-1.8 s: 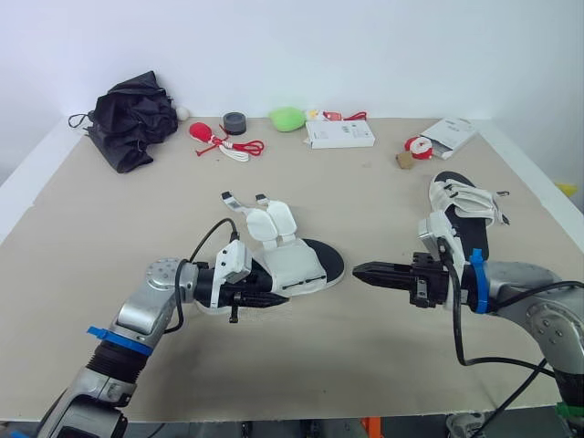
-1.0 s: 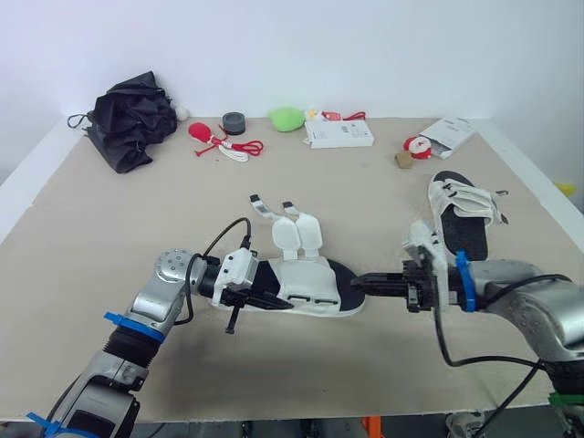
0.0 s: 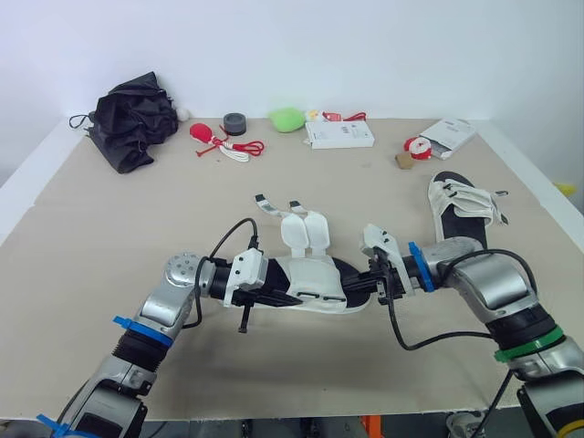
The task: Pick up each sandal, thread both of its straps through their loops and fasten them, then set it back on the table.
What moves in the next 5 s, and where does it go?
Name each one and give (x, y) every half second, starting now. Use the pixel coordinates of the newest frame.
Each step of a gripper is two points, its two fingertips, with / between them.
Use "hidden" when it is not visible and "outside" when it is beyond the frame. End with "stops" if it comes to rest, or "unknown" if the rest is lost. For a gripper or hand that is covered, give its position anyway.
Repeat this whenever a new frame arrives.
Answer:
left gripper: (303, 302)/(301, 297) (302, 303)/(300, 298) (254, 332)/(266, 292) (264, 282)/(269, 265) (274, 232)/(273, 237) (279, 195)/(276, 214) (276, 206)/(276, 210) (290, 227)/(289, 225) (293, 253)/(286, 274) (269, 314)/(266, 306) (281, 341)/(281, 307)

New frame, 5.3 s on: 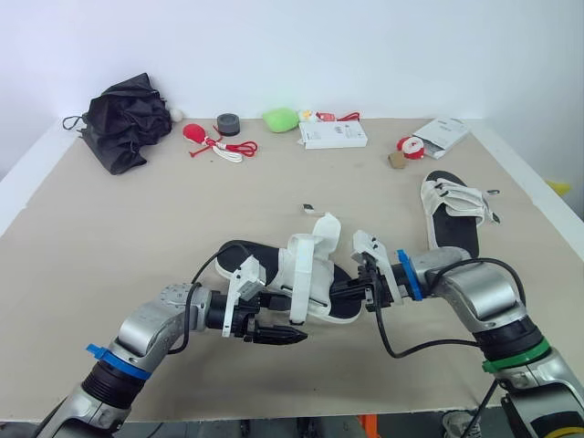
white sandal with black insole: (291, 274) (291, 274) (290, 272) (288, 270) (285, 268) (284, 268) (283, 269) (282, 268) (281, 268) (279, 269) (278, 272)
left gripper: (308, 336)/(306, 306) (307, 335)/(304, 316) (298, 307)/(297, 304) (291, 278)/(290, 274) (297, 278)/(295, 275) (290, 285)/(289, 281) (295, 292)/(294, 289) (297, 285)/(296, 282) (299, 278)/(298, 275) (297, 283)/(296, 278) (293, 295)/(292, 287)
right gripper: (323, 291)/(325, 297) (322, 291)/(324, 297) (321, 291)/(323, 297) (319, 290)/(321, 296) (315, 289)/(317, 295) (314, 289)/(316, 295) (314, 289)/(316, 295) (313, 288)/(314, 294) stops

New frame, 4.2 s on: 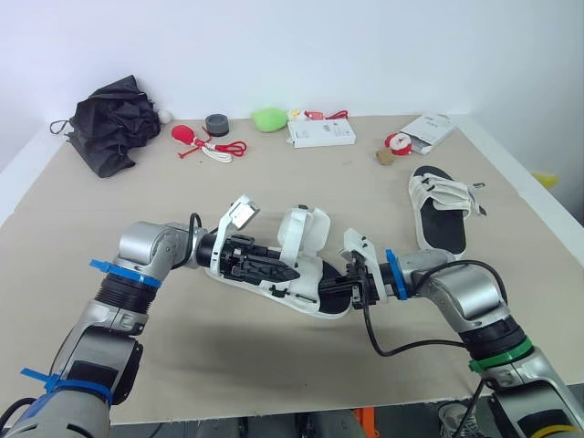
white sandal with black insole: (280, 267) (279, 270) (277, 273) (275, 275) (274, 275) (273, 275) (272, 274) (272, 274) (267, 280) (257, 294) (255, 290)
left gripper: (300, 276)/(298, 273) (296, 288)/(294, 282) (291, 300)/(291, 290) (286, 312)/(286, 298) (278, 320)/(278, 300) (270, 327)/(270, 302) (273, 329)/(271, 303) (279, 327)/(276, 312) (273, 330)/(272, 325) (279, 329)/(278, 324) (284, 278)/(283, 276)

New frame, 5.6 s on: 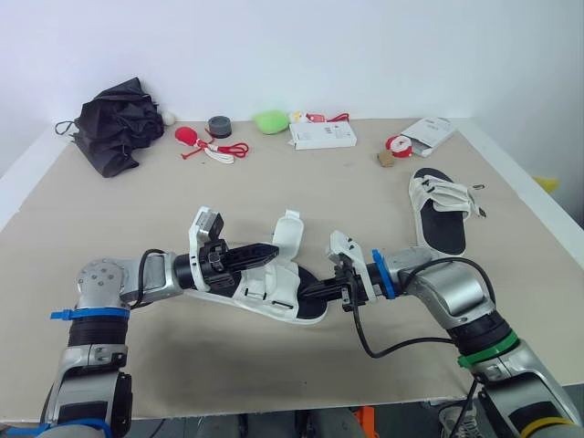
white sandal with black insole: (256, 282) (257, 278) (257, 278) (255, 278) (254, 278) (253, 279) (252, 280) (251, 282) (252, 283) (245, 306) (239, 319)
left gripper: (279, 249)/(278, 251) (298, 245)/(295, 248) (295, 225)/(288, 241) (296, 215)/(288, 236) (300, 203)/(294, 225) (307, 210)/(297, 234) (311, 213)/(305, 223) (310, 221)/(308, 223) (306, 235)/(304, 234) (294, 283)/(293, 278) (281, 301)/(282, 296)

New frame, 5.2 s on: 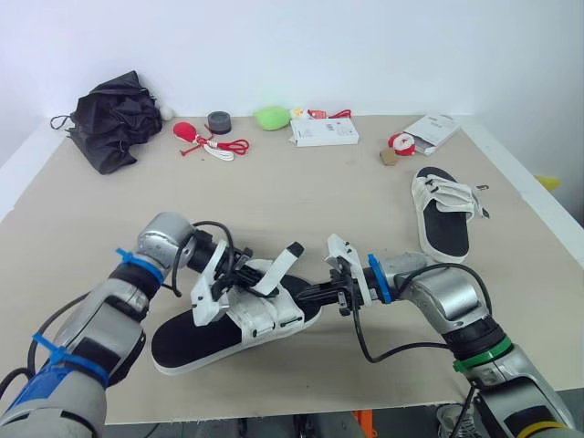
white sandal with black insole: (238, 318) (241, 293) (242, 287) (240, 293) (238, 298) (237, 300) (237, 300) (237, 300) (239, 295) (242, 282) (245, 272)
left gripper: (277, 294)/(279, 289) (300, 268)/(303, 263) (306, 270)/(302, 269) (302, 289)/(286, 297) (297, 308)/(269, 324) (273, 339)/(258, 335) (236, 377)/(250, 336) (220, 390)/(245, 330) (237, 369)/(250, 316) (248, 355)/(258, 303) (244, 347)/(255, 297)
right gripper: (295, 295)/(297, 299) (295, 288)/(297, 293) (294, 286)/(296, 290) (293, 286)/(295, 290) (292, 286)/(293, 290) (291, 286)/(292, 290) (290, 286)/(292, 291) (293, 287)/(294, 291) (295, 286)/(297, 290) (289, 282)/(291, 287) (287, 283)/(289, 287)

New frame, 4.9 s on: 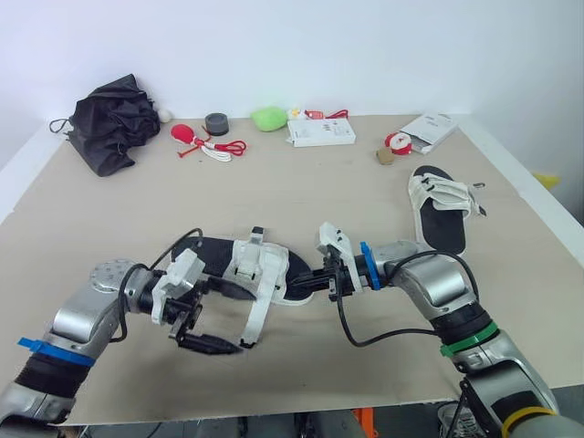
left gripper: (243, 350)/(255, 298) (248, 333)/(255, 294) (260, 348)/(261, 312) (269, 340)/(268, 330) (280, 317)/(279, 313) (309, 258)/(307, 256) (288, 263)/(287, 260) (286, 269)/(284, 266) stops

